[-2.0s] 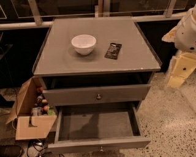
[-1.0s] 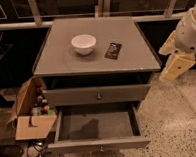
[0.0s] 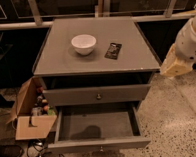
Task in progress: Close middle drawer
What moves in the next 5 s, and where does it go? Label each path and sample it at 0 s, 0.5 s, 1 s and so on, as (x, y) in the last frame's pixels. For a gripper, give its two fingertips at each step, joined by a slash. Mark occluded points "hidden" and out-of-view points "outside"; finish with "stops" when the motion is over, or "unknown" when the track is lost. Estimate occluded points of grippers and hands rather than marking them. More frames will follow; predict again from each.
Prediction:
robot gripper: (161, 75)/(160, 71) (160, 96)/(159, 92) (156, 110)/(155, 106) (153, 116)/(152, 113) (143, 136)/(142, 133) (140, 140)/(138, 137) (134, 148)/(133, 146) (134, 153)/(132, 151) (134, 155)/(132, 152) (133, 154)/(130, 151) (132, 153)/(129, 150)

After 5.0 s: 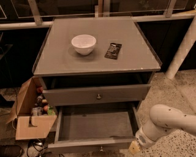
grey wooden drawer with metal knob: (98, 128) (98, 128) (98, 128) (98, 128) (98, 128) (98, 127) (98, 125) (98, 123) (97, 119) stops
robot gripper: (132, 153)/(129, 150) (131, 155)/(129, 152) (130, 156)/(128, 153) (129, 156)/(127, 154) (126, 156)/(125, 154) (123, 154)/(122, 150) (120, 148)/(119, 145) (119, 146)/(118, 143) (116, 139)/(115, 136) (119, 141)/(118, 137) (127, 145)/(126, 142)

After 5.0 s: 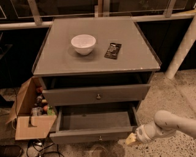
grey wooden drawer with metal knob: (97, 119) (97, 119) (97, 119) (97, 119) (97, 117) (97, 115) (97, 113) (97, 110) (97, 107) stops
robot gripper: (127, 145)/(126, 142) (125, 144)/(123, 141) (119, 141)/(118, 138) (117, 139)/(116, 136) (116, 138)/(115, 135) (114, 134)/(113, 131) (112, 131)/(111, 128) (112, 128)/(112, 125) (112, 124)/(112, 121) stops

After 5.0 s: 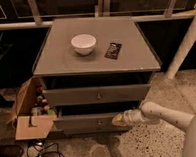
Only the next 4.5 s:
grey wooden drawer with metal knob: (97, 106) (97, 105) (96, 104) (96, 103) (96, 102) stops
robot gripper: (112, 124)/(112, 121) (114, 122)/(113, 119) (114, 121)/(114, 118) (114, 120)/(113, 117) (111, 118)/(111, 116) (109, 117)/(109, 114) (107, 116)/(108, 113) (109, 117)/(109, 114) (117, 122)/(117, 119) (130, 128)/(130, 125)

